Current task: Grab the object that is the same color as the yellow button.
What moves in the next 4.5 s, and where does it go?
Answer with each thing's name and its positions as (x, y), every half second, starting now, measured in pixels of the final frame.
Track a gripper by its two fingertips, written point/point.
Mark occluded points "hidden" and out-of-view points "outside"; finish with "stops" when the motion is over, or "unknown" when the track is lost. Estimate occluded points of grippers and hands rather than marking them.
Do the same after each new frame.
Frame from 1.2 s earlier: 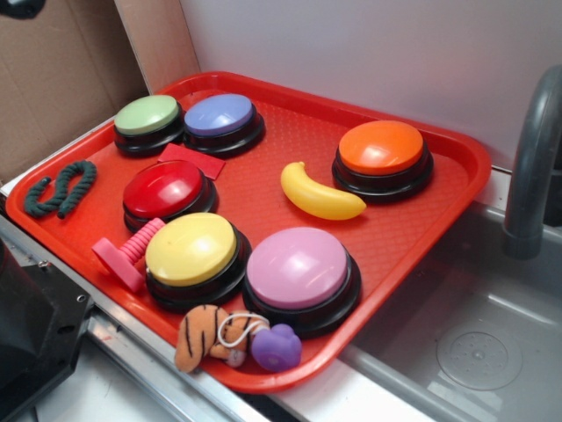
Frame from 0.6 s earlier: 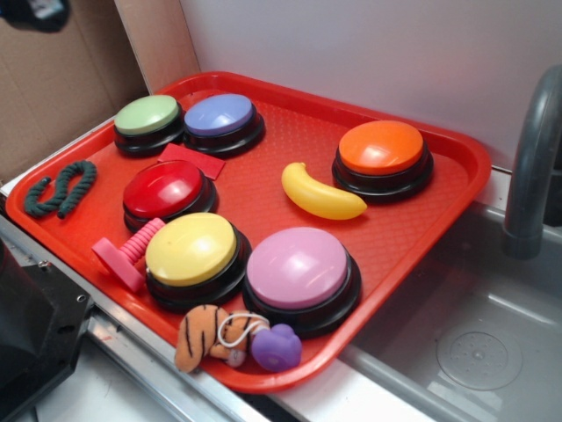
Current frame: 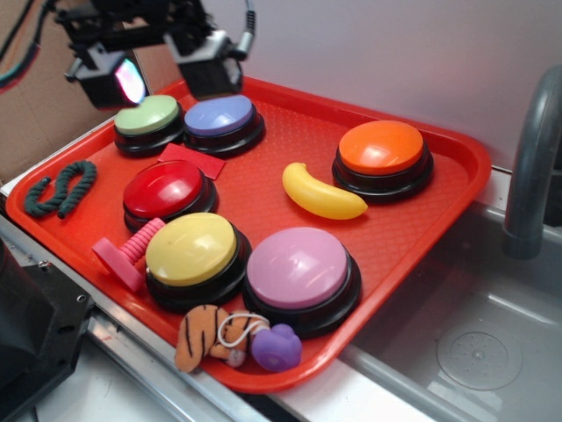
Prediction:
yellow toy banana: (321, 195) (321, 195) (321, 195) (319, 195) (308, 203) (295, 208) (295, 211) (306, 209) (275, 176) (230, 104)
robot's right gripper: (139, 108)/(215, 98) (212, 154)/(287, 132) (245, 182)/(316, 159) (250, 194)/(318, 172) (250, 203)/(317, 182) (246, 211)/(310, 192) (273, 212)/(313, 202) (289, 210)/(328, 201) (254, 168)/(294, 162) (221, 92)/(261, 96)

